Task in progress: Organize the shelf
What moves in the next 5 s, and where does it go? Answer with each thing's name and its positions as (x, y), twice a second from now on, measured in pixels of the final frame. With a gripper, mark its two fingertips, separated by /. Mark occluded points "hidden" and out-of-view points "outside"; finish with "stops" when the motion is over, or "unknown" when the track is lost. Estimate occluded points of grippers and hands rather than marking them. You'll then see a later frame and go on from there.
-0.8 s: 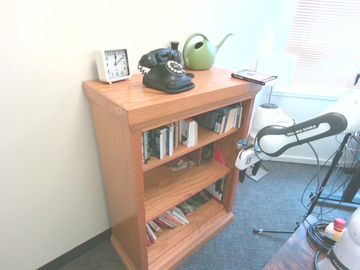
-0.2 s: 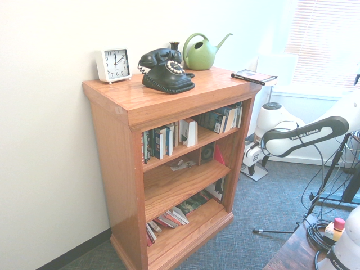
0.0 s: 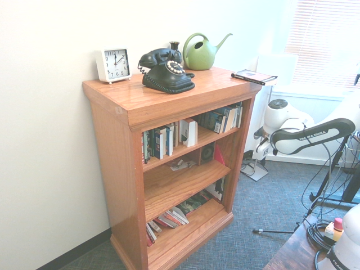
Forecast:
thin black book: (254, 77) (254, 77) (254, 77) (254, 77) (254, 77) (254, 77) (254, 77) (253, 76) (253, 76) (257, 75) (269, 75)
robot gripper: (263, 161)/(274, 155) (271, 131)/(280, 121) (273, 109)/(279, 97) (271, 96)/(275, 83) (267, 90)/(271, 76) (264, 87)/(267, 74) (264, 84)/(267, 70) (260, 82)/(262, 75) (261, 80)/(262, 77) (265, 78)/(266, 75) (275, 79)/(277, 76)

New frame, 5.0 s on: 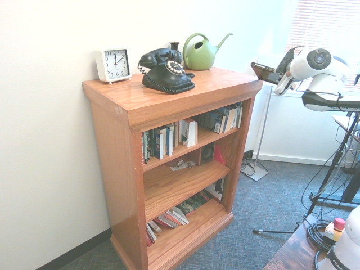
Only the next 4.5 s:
thin black book: (269, 75) (262, 104) (253, 128) (237, 132) (221, 135) (212, 135) (207, 133) (203, 130) stops
robot gripper: (275, 79)/(277, 76) (268, 107)/(271, 106) (260, 131)/(262, 129) (243, 134)/(246, 132) (227, 137)/(229, 135) (217, 137)/(219, 136) (212, 135)/(214, 134) (206, 134)/(209, 132) (204, 134)/(209, 131) (202, 134)/(211, 130)

